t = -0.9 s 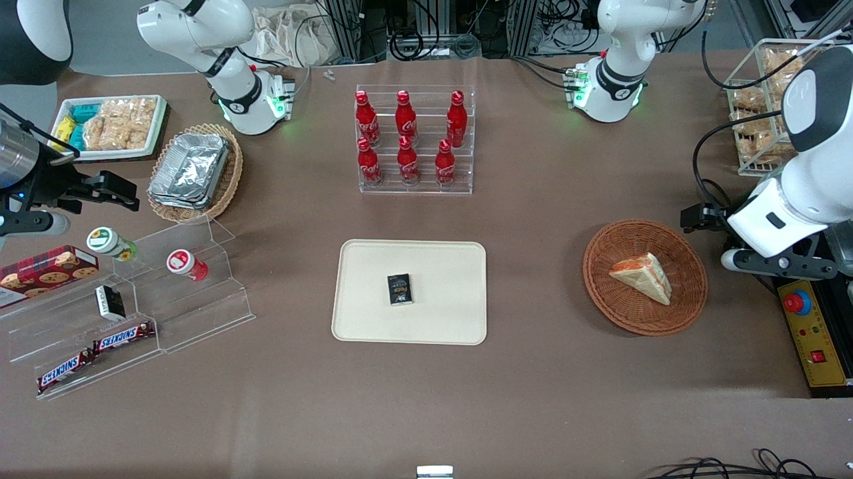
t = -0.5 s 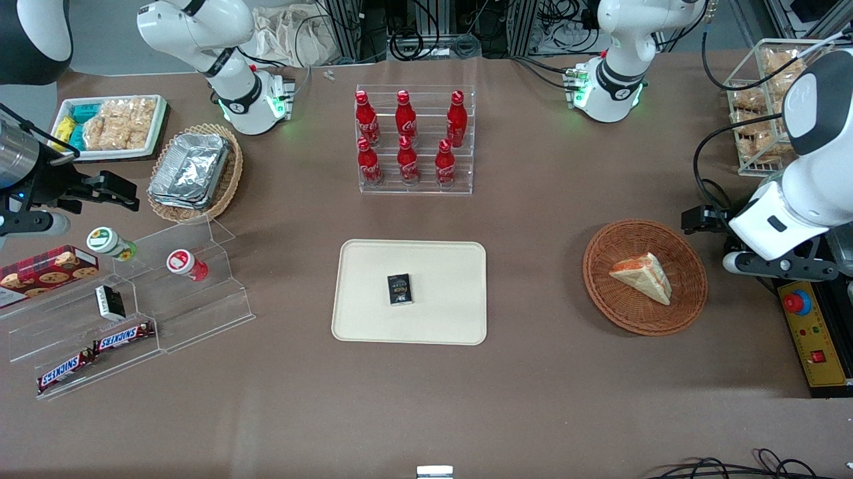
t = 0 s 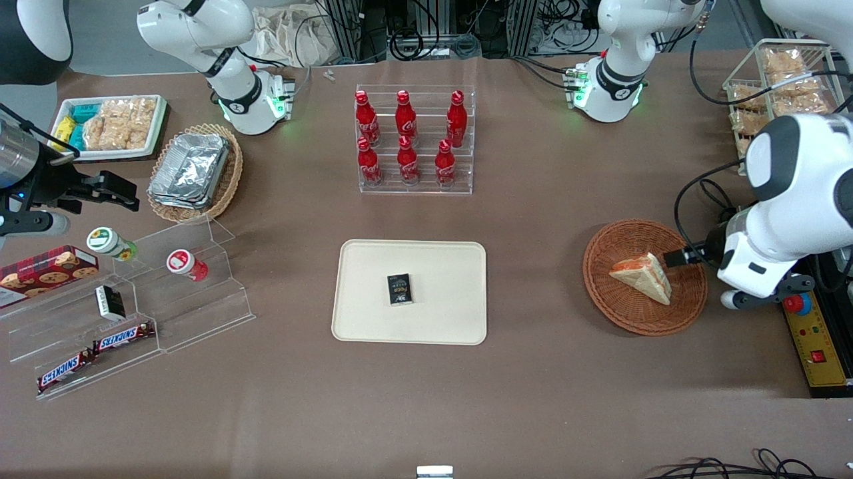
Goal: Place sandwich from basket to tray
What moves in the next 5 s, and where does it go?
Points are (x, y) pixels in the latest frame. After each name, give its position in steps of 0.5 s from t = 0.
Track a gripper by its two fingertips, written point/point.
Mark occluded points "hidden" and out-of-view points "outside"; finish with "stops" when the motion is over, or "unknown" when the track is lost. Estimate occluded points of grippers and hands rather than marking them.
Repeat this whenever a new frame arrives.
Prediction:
wrapped triangular sandwich: (644, 277) (644, 277) (644, 277) (644, 277) (638, 286) (636, 285) (632, 272) (544, 255) hidden hidden hidden
gripper: (672, 266)/(716, 254) (652, 290)/(680, 265) (645, 292)/(670, 267) (639, 300)/(658, 273) (643, 299)/(650, 284) (653, 302)/(658, 293) (649, 278)/(657, 272) (521, 271)/(528, 269) (475, 294)/(481, 293) (470, 300)/(476, 299) (461, 306)/(476, 304)

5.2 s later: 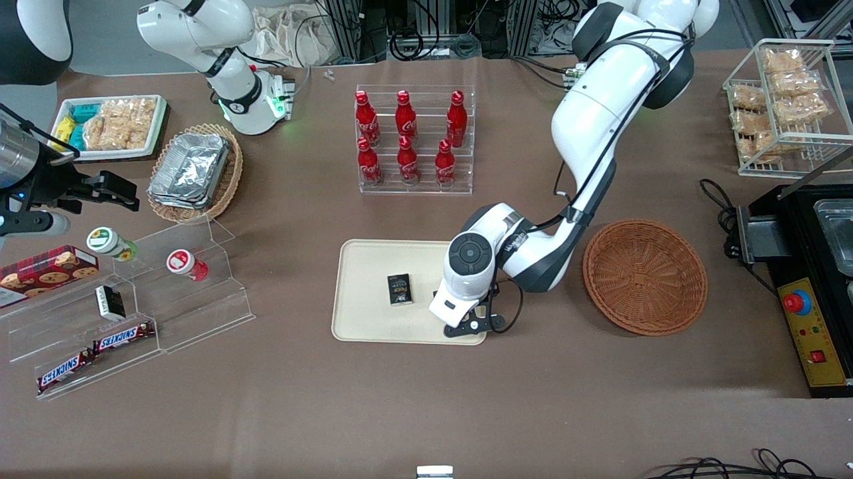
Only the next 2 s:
gripper: (453, 310)/(480, 304) (453, 312)/(490, 304) (509, 303)/(552, 287) (566, 261)/(613, 247) (674, 231)/(729, 228)

